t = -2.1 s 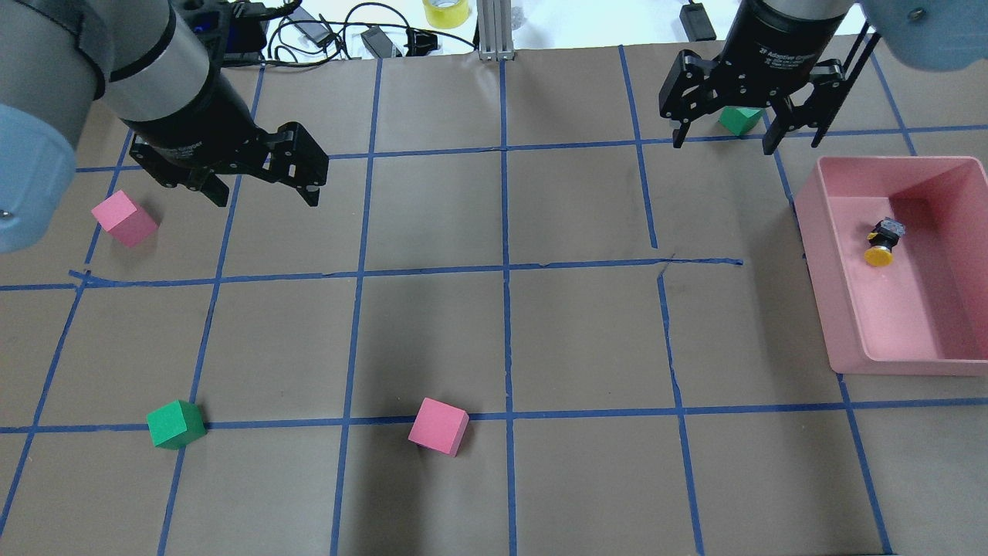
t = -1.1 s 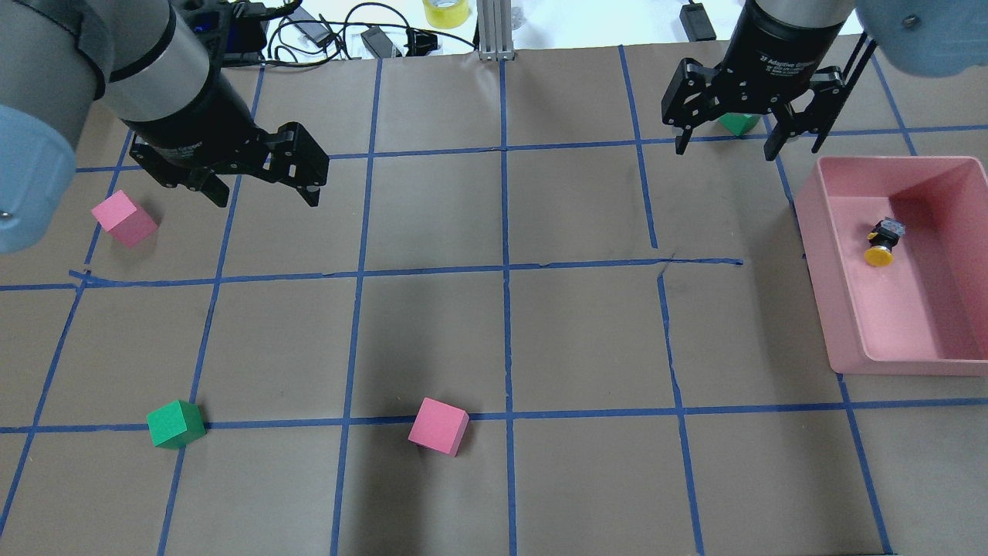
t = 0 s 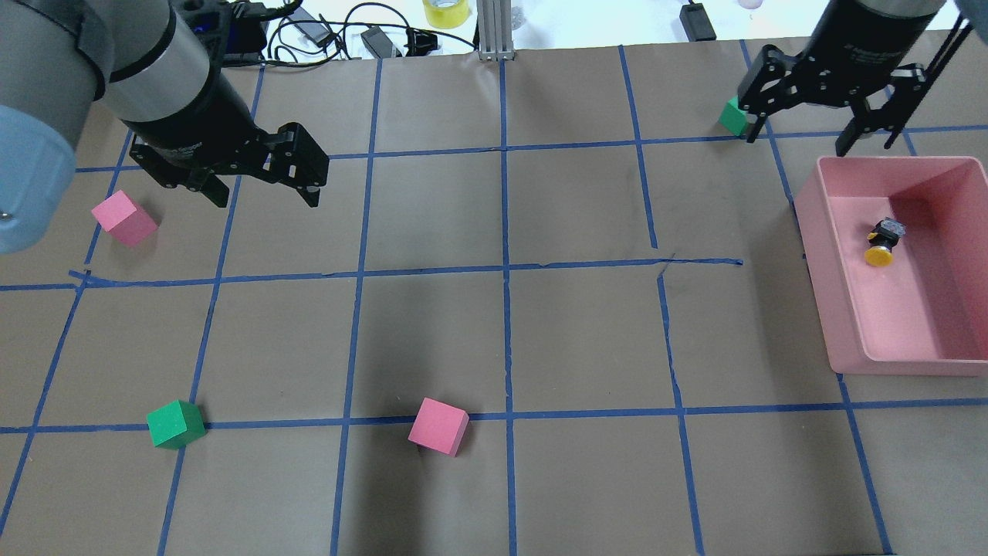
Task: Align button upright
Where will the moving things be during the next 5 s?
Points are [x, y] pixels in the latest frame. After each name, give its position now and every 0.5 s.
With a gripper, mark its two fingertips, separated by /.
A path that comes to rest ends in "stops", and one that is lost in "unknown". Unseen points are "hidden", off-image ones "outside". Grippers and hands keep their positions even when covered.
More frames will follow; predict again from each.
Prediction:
yellow-capped black push button: [883, 242] [883, 242] [883, 242] [883, 242] [883, 242] [884, 242] [889, 240] [915, 215] [903, 181] [798, 159] [656, 154]
robot's right gripper: [752, 138]/[834, 150] [844, 143]/[921, 159] [873, 174]/[941, 184] [871, 198]/[934, 205] [864, 223]/[924, 231] [862, 237]/[919, 245] [871, 250]/[895, 254] [898, 224]/[920, 227] [893, 189]/[917, 192] [770, 172]/[792, 171] [636, 164]/[657, 162]

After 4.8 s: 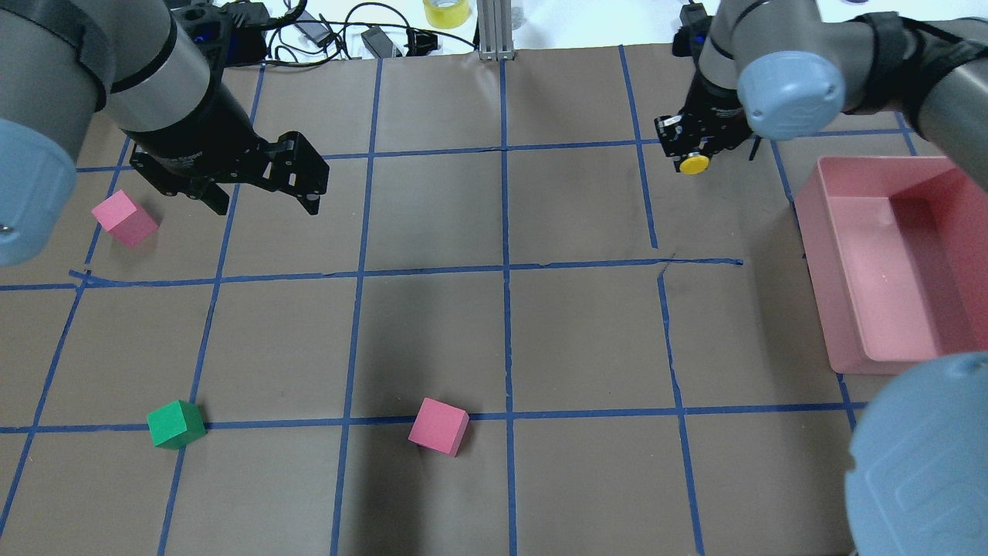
yellow-capped black push button: [692, 151] [584, 158] [537, 166] [508, 179] [498, 194] [498, 205] stops
robot's right gripper: [676, 166]/[697, 164] [572, 171]/[591, 168] [527, 179]/[545, 177] [495, 194]/[513, 193] [486, 211]/[504, 211] [479, 212]/[513, 211] [472, 200]/[526, 196] [536, 184]/[596, 182] [605, 187]/[673, 183] [644, 187]/[719, 180] [665, 194]/[743, 185]

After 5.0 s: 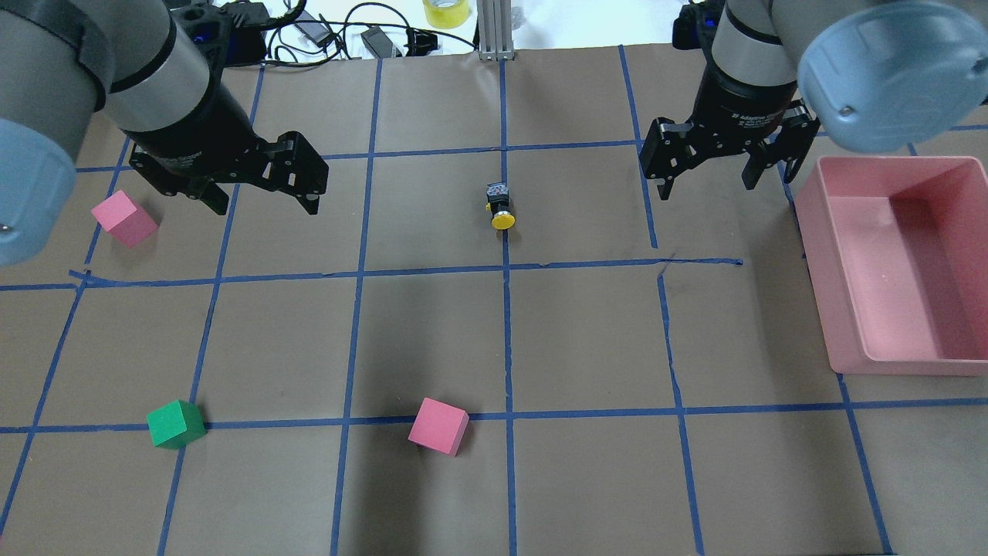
robot's left gripper: [225, 206]/[310, 204] [225, 206]/[310, 204] [226, 207]/[311, 206] [228, 212]/[312, 210] [244, 199]/[324, 196] [307, 191]/[376, 184] [381, 203]/[441, 191] [424, 198]/[475, 187] [451, 204]/[500, 198] [467, 209]/[513, 204] [482, 211]/[527, 207]
robot's right gripper: [664, 193]/[742, 184] [666, 200]/[745, 191] [661, 201]/[739, 193] [660, 204]/[737, 196] [660, 206]/[737, 198] [659, 209]/[736, 201] [659, 210]/[737, 203] [659, 211]/[736, 204] [659, 211]/[736, 203] [655, 205]/[732, 198] [656, 202]/[733, 195]

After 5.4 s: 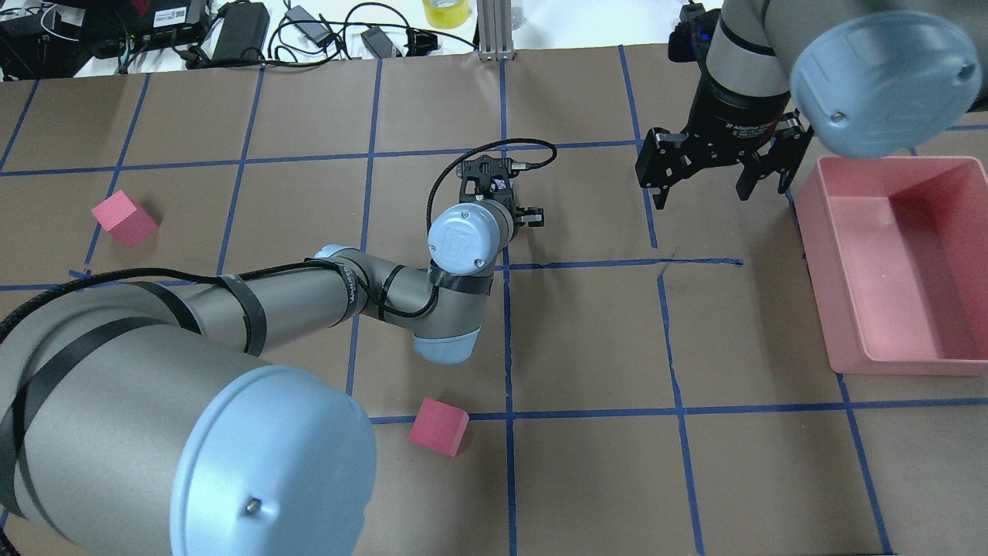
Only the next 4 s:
yellow-capped black push button: hidden hidden [503, 205] [508, 237] [507, 244] stops
robot's left gripper: [490, 212]/[515, 210] [489, 201]/[511, 199] [489, 211]/[512, 208] [499, 248]/[522, 240] [497, 254]/[520, 243] [496, 254]/[517, 241] [478, 246]/[520, 220] [397, 196]/[457, 169] [302, 219]/[379, 208]
robot's right gripper: [660, 202]/[737, 195] [675, 200]/[754, 189] [679, 199]/[758, 188] [677, 199]/[756, 187] [677, 199]/[756, 188] [677, 200]/[756, 188] [677, 201]/[756, 189] stops

